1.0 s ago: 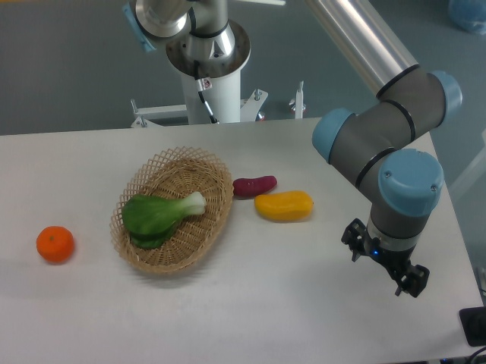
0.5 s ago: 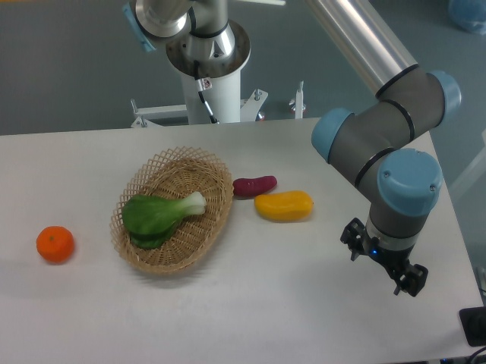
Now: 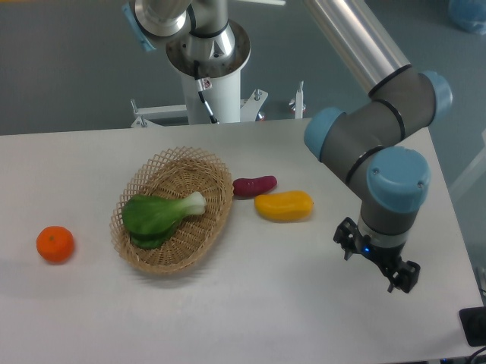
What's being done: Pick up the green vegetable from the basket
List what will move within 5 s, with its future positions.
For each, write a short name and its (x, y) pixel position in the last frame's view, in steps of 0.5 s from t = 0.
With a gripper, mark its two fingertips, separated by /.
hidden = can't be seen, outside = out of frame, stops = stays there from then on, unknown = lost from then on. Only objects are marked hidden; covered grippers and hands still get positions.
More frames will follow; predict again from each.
green bok choy: (159, 218) (159, 218) (159, 218) (159, 218) (159, 218) (159, 218) (159, 220) (159, 226) (186, 239) (237, 261) (293, 279)
gripper: (391, 287)/(351, 258) (342, 259)/(307, 231) (268, 239)/(238, 210) (221, 223)/(196, 194) (198, 223)/(176, 193) (191, 219)/(171, 190) (187, 224)/(171, 200) (182, 220)/(178, 215) (203, 231)/(198, 226) (259, 254)/(252, 249) (319, 275)/(311, 270)

